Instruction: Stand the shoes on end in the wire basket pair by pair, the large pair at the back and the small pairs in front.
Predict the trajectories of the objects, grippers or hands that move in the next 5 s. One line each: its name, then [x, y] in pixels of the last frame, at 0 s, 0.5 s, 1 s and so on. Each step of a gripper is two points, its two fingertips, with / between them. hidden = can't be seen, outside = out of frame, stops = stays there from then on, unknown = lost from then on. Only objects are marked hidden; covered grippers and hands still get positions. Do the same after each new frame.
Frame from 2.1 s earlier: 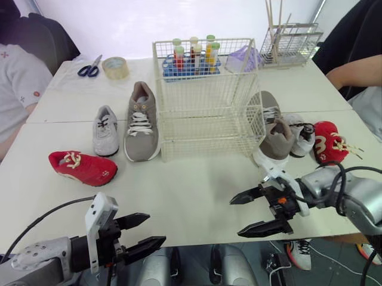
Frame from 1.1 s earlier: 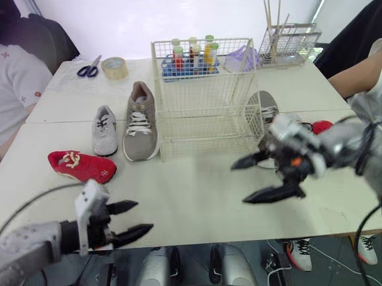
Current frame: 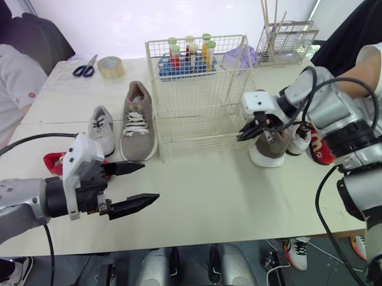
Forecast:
cream wire basket: [204, 101] [202, 105] [201, 108] [201, 108] [203, 109] [202, 109] [202, 109] stops
large grey sneaker: [266, 128] [267, 128] [267, 129] [267, 129] [268, 129] [267, 129] [267, 129] [267, 129] [265, 126] [267, 119] [316, 33]
left gripper: [145, 165]/[160, 195] [145, 164]/[160, 193] [146, 164]/[160, 192] [136, 157]/[151, 184] [125, 153]/[146, 177] [152, 143]/[171, 167] [179, 133]/[196, 157] [187, 150]/[205, 176] [183, 145]/[202, 170] [181, 142]/[199, 167] [165, 135]/[183, 156]
right gripper: [239, 132]/[237, 140] [237, 141]/[235, 149] [234, 150]/[233, 158] [247, 91]/[254, 114] [200, 52]/[211, 83] [254, 82]/[244, 101] [308, 112]/[276, 119] [291, 134]/[263, 142] [289, 134]/[272, 136] [291, 125]/[279, 126] [348, 51]/[336, 51]

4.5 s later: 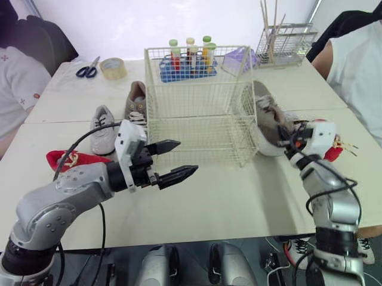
large grey sneaker: [267, 119] [316, 33] hidden [110, 154] [141, 155] [172, 156] [182, 166] [182, 157] [184, 118] [181, 74] [188, 55]
large grey sneaker: [138, 122] [136, 122] [135, 122] [137, 121] [134, 120] [131, 120] [130, 120] [131, 120] [136, 120] stops
left gripper: [181, 142]/[199, 167] [165, 135]/[183, 156] [142, 128]/[162, 147] outside outside [131, 151]/[129, 175] [141, 161]/[144, 182] [140, 158]/[147, 167] [137, 139]/[144, 141] [134, 102]/[141, 102] [138, 83]/[148, 81]
right gripper: [291, 125]/[279, 126] [348, 51]/[336, 51] outside [204, 48]/[208, 73] [212, 74]/[218, 93] [220, 100]/[228, 113] [222, 107]/[231, 119] [234, 83]/[244, 104] [270, 6]/[281, 51] [243, 37]/[250, 50] [227, 58]/[223, 42]

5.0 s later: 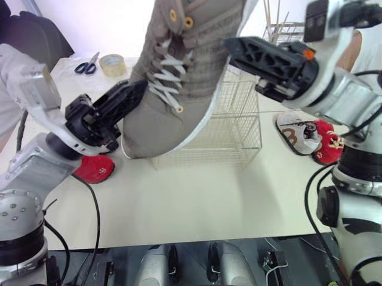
cream wire basket: [202, 107] [202, 107] [199, 106] [200, 107] [200, 107] [201, 107] [203, 107] [204, 107] [204, 107] [202, 107] [213, 107]
large grey sneaker: [188, 55] [191, 52] [236, 3] [233, 24] [230, 46] [232, 56] [236, 59] [239, 61] [235, 64] [233, 64] [244, 66]
left gripper: [138, 83]/[148, 81] [142, 85]/[153, 83] [127, 98]/[141, 117] [123, 103]/[138, 120] [120, 108]/[136, 123] [122, 110]/[138, 125] [128, 111]/[144, 125] [133, 112]/[148, 125] [133, 113]/[148, 126] [82, 87]/[99, 92] [109, 102]/[112, 105]
right gripper: [227, 58]/[223, 42] [206, 57]/[195, 45] [251, 0]/[245, 0] [241, 20]/[234, 23] [232, 41]/[223, 46] [234, 48]/[224, 59] [245, 47]/[233, 65] [257, 45]/[244, 69] [274, 37]/[261, 63] outside [220, 118]/[242, 160]

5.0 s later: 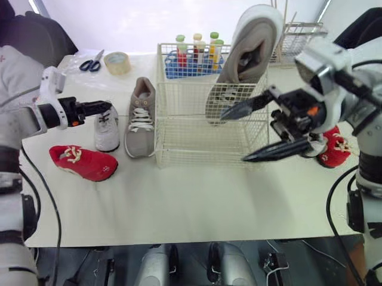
large grey sneaker: [141, 119] [139, 119] [125, 86] [126, 31] [186, 15] [197, 36] [203, 58] [207, 63] [207, 64] [205, 65] [203, 66]
left gripper: [109, 102]/[112, 105] [131, 111]/[134, 114] [115, 79]/[118, 82] [110, 21]/[113, 25] [167, 4]/[171, 4] [178, 27]/[183, 30] [168, 44]/[187, 57] [159, 100]/[179, 119] [166, 134]/[186, 156] [184, 145]/[205, 171] [202, 157]/[224, 186]
right gripper: [220, 118]/[242, 160] [215, 145]/[229, 187] [219, 139]/[228, 178] [237, 114]/[239, 151] [270, 88]/[265, 125] [279, 88]/[271, 122] [272, 91]/[266, 124] [290, 77]/[278, 98] [305, 85]/[288, 97] [314, 110]/[293, 117] [322, 135]/[298, 137]

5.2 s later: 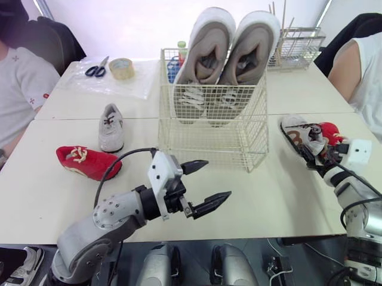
large grey sneaker: [244, 70] [242, 69] [238, 67] stops
large grey sneaker: [202, 66] [201, 66] [196, 64] [195, 63] [195, 62] [195, 61] [196, 61] stops
small white sneaker: [303, 136] [302, 136] hidden [203, 63] [199, 89] [201, 112] [202, 96] [189, 67] [172, 39] [178, 36] [174, 42]
left gripper: [209, 161]/[232, 192] [202, 159]/[225, 188] [183, 153]/[203, 178] [125, 135]/[139, 149] [118, 124]/[121, 135] [146, 126]/[154, 137] [154, 121]/[168, 124] [152, 104]/[162, 100] [147, 83]/[155, 75] [155, 82]/[163, 73] [152, 89]/[159, 81]
right gripper: [326, 145]/[300, 145] [318, 142]/[302, 141] outside [242, 39]/[238, 61] [236, 55]/[235, 80] [235, 70]/[238, 99] [244, 39]/[239, 87] [240, 12]/[241, 48] [223, 4]/[246, 0] [219, 10]/[237, 0] [218, 16]/[239, 0]

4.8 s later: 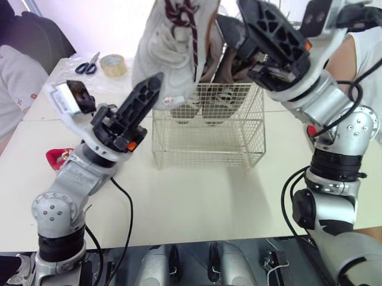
small white sneaker: [177, 36] [169, 52] [189, 61] [194, 61] [240, 59] [246, 74] [242, 93] [239, 100] [236, 101] [242, 102] [238, 101]
left gripper: [155, 82]/[163, 73] [146, 99]/[152, 92] [162, 104]/[171, 98] [167, 105]/[175, 98] [154, 133]/[161, 140] [150, 132]/[160, 145] [156, 140]/[166, 152] [154, 143]/[165, 153] [91, 109]/[97, 115] [73, 104]/[77, 107] [100, 125]/[104, 128]
right gripper: [216, 15]/[239, 0] [222, 17]/[241, 0] [226, 31]/[234, 1] [214, 25]/[215, 12] [252, 32]/[251, 38] [256, 55]/[254, 64] [254, 73]/[252, 85] [257, 79]/[254, 98] [253, 40]/[266, 76] [210, 105]/[231, 150] [195, 136]/[209, 182]

